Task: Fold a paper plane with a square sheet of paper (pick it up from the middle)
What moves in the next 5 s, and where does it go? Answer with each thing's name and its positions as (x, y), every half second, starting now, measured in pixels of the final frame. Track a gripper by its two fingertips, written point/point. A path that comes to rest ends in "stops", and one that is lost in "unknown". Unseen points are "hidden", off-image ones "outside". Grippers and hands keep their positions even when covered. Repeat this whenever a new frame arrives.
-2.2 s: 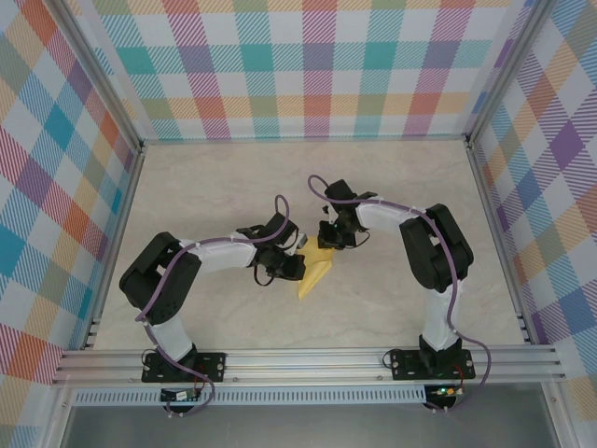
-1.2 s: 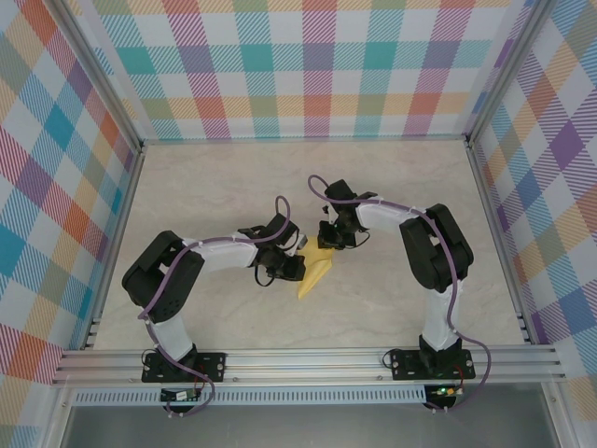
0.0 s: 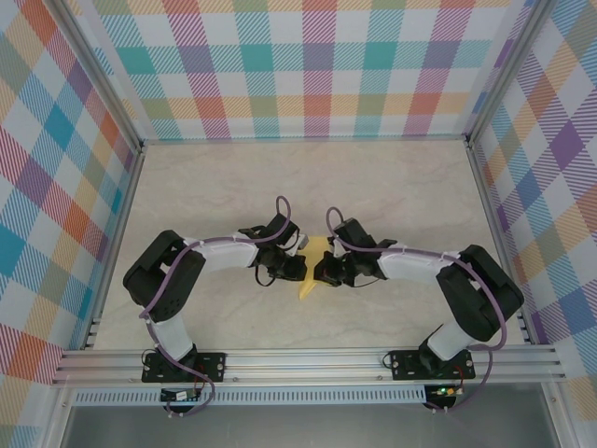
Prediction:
robot's right gripper: (314, 278)/(315, 279) (303, 287)/(303, 288) (300, 289)/(300, 290) (299, 292)/(300, 293) (300, 294)/(301, 294) (300, 293)/(301, 294) (299, 297)/(300, 297) (314, 277)/(314, 277) (310, 277)/(310, 277) (312, 277)/(314, 277) (321, 264)/(322, 265)

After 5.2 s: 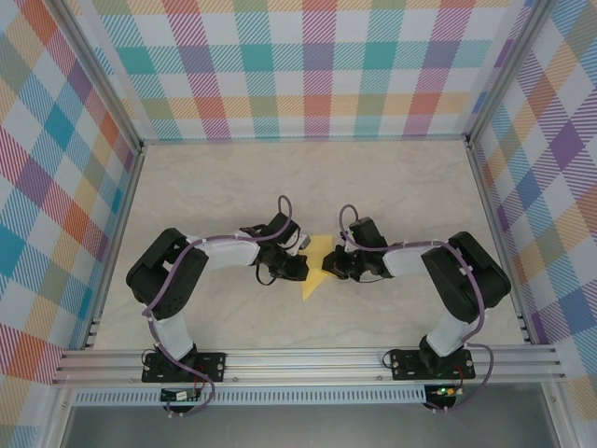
robot's left gripper: (304, 277)/(305, 277) (304, 277)/(305, 277) (304, 277)/(305, 277) (304, 277)/(305, 277) (303, 277)/(305, 277) (290, 261)/(301, 262) (316, 273)/(318, 272) (314, 286)/(315, 286) (312, 287)/(312, 287) (309, 286)/(311, 286) (311, 282)/(314, 282)

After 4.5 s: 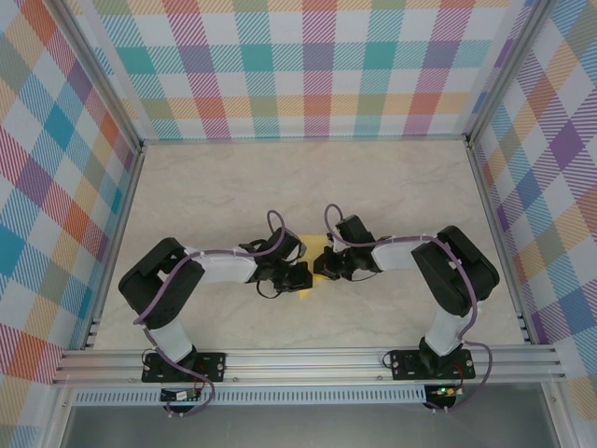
robot's left gripper: (309, 286)/(311, 286) (311, 282)/(314, 281) (313, 289)/(316, 288) (306, 294)/(309, 293) (293, 301)/(296, 300) (303, 284)/(306, 283) stops
robot's right gripper: (313, 273)/(314, 273) (313, 273)/(314, 273) (313, 272)/(314, 273) (313, 272)/(314, 272) (313, 272)/(314, 272) (313, 272)/(314, 272) (316, 269)/(317, 270) (310, 272)/(310, 273) (312, 276)/(313, 277) (323, 265)/(324, 266) (334, 255)/(335, 256)

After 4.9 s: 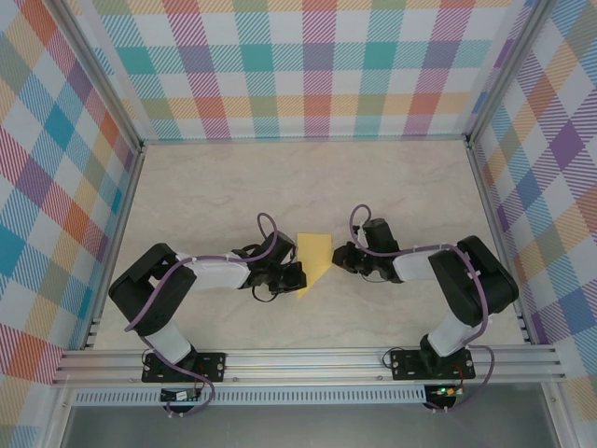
robot's left gripper: (303, 285)/(303, 285) (303, 285)/(303, 285) (303, 285)/(303, 285) (303, 285)/(303, 285) (302, 285)/(304, 285) (306, 277)/(308, 276) (315, 280)/(317, 279) (306, 289)/(308, 288) (288, 300)/(290, 300) (302, 270)/(305, 269) (297, 269)/(300, 268)
robot's right gripper: (332, 258)/(333, 259) (322, 256)/(324, 257) (322, 263)/(324, 263) (323, 256)/(325, 257) (316, 270)/(317, 271) (316, 270)/(317, 270) (316, 270)/(317, 270) (317, 270)/(317, 270) (317, 269)/(318, 270) (325, 256)/(332, 259) (327, 260)/(335, 264)

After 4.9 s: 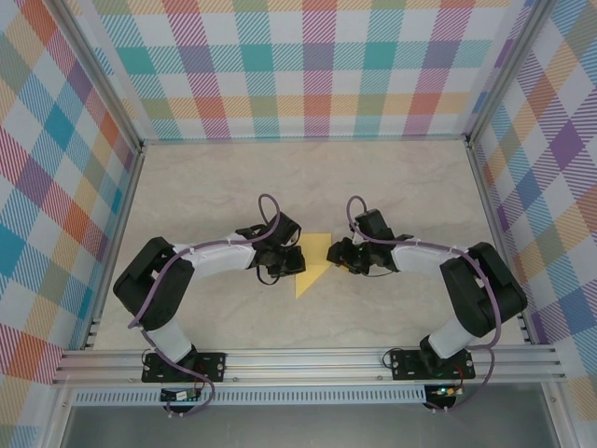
robot's left gripper: (298, 269)/(301, 268) (297, 270)/(300, 269) (293, 270)/(299, 268) (284, 270)/(295, 268) (288, 275)/(303, 274) (295, 278)/(313, 281) (295, 277)/(313, 281) (299, 277)/(304, 279) (293, 272)/(294, 273) (286, 275)/(293, 278) (289, 281)/(301, 286)
robot's right gripper: (328, 258)/(336, 263) (319, 255)/(327, 260) (311, 244)/(318, 247) (315, 243)/(316, 243) (324, 248)/(325, 250) (313, 237)/(316, 239) (310, 237)/(314, 239) (312, 238)/(316, 240) (328, 233)/(335, 237) (330, 244)/(338, 249) (317, 245)/(326, 253)

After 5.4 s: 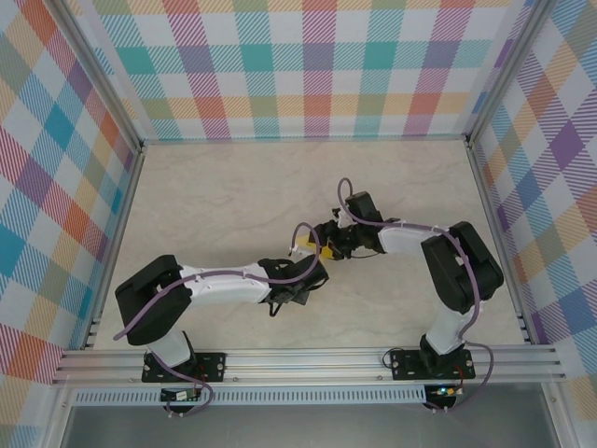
robot's left gripper: (288, 280)/(300, 284) (277, 272)/(300, 277) (285, 274)/(308, 281) (286, 278)/(298, 282) (289, 280)/(295, 281) (294, 281)/(298, 282) (294, 283)/(296, 283) (297, 281)/(299, 281) (297, 282)/(299, 281) (298, 281)/(300, 281) (292, 282)/(300, 281)
robot's right gripper: (307, 243)/(316, 251) (306, 245)/(311, 249) (304, 241)/(308, 244) (304, 240)/(308, 244) (305, 241)/(309, 245) (305, 242)/(310, 246) (315, 235)/(327, 241) (322, 252)/(328, 255) (305, 262)/(307, 264) (298, 258)/(301, 260) (298, 257)/(301, 259)

